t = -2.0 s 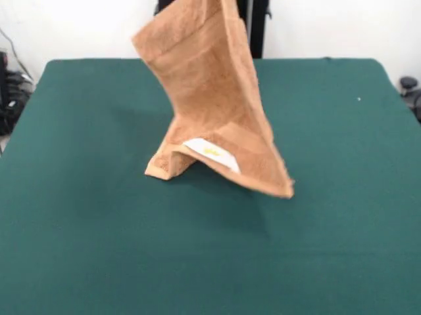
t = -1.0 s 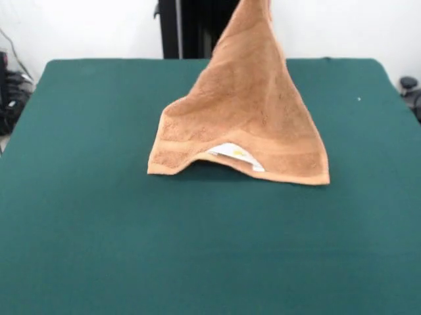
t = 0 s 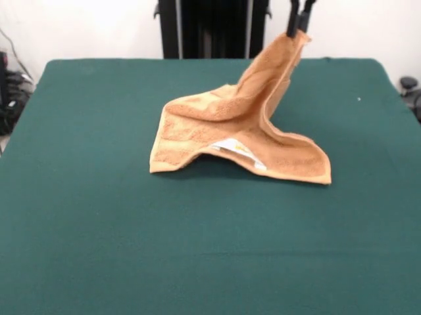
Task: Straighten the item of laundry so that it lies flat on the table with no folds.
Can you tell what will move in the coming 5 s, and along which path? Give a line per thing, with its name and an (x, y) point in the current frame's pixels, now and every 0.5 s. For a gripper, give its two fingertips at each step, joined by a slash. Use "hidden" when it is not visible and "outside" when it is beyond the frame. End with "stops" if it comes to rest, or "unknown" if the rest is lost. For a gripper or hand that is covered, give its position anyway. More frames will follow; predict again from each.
orange towel: (245, 119) (246, 119) (248, 118) (248, 119) (255, 117) (282, 109) (304, 105) (304, 108) (303, 114) (298, 116) (297, 116)
gripper: (288, 31)/(288, 31) (312, 34)/(312, 34) (324, 37)/(324, 37) (322, 46)/(322, 46) (325, 52)/(325, 52) (348, 41)/(348, 41) (387, 17)/(387, 17) (389, 24)/(389, 24) (388, 45)/(388, 45) (385, 80)/(385, 80) (371, 101)/(371, 101)

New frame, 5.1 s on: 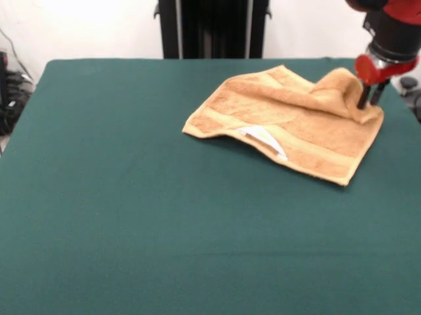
gripper: (372, 105)/(365, 107) (381, 102)/(363, 108) (393, 73)/(369, 78) (391, 33)/(363, 37) (389, 36)/(361, 39) (371, 47)/(344, 50) (347, 61)/(321, 64) (327, 76)/(327, 76) (308, 96)/(308, 96) (306, 145)/(306, 145) (319, 171)/(319, 171)

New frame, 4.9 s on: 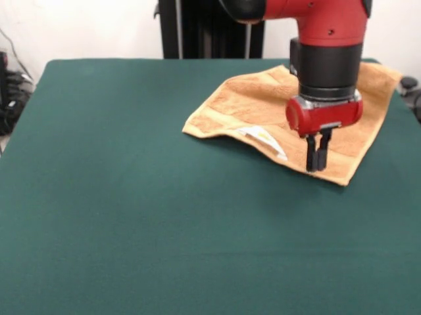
orange towel: (303, 114) (303, 114) (303, 114) (303, 114) (303, 114) (303, 115) (303, 115) (303, 116) (303, 116) (302, 121) (296, 144)
gripper: (319, 167)/(319, 167) (313, 176)/(313, 176) (312, 164)/(312, 164) (319, 143)/(319, 143) (329, 153)/(329, 153) (327, 155)/(327, 155) (329, 156)/(329, 156) (329, 158)/(329, 158) (329, 161)/(329, 161) (325, 169)/(325, 169) (306, 205)/(306, 205)

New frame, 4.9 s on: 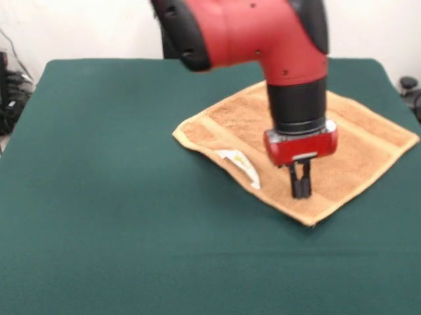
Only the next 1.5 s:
orange towel: (295, 142) (298, 152) stops
gripper: (309, 193)/(309, 193) (310, 211)/(310, 211) (311, 211)/(311, 211) (312, 201)/(312, 201)

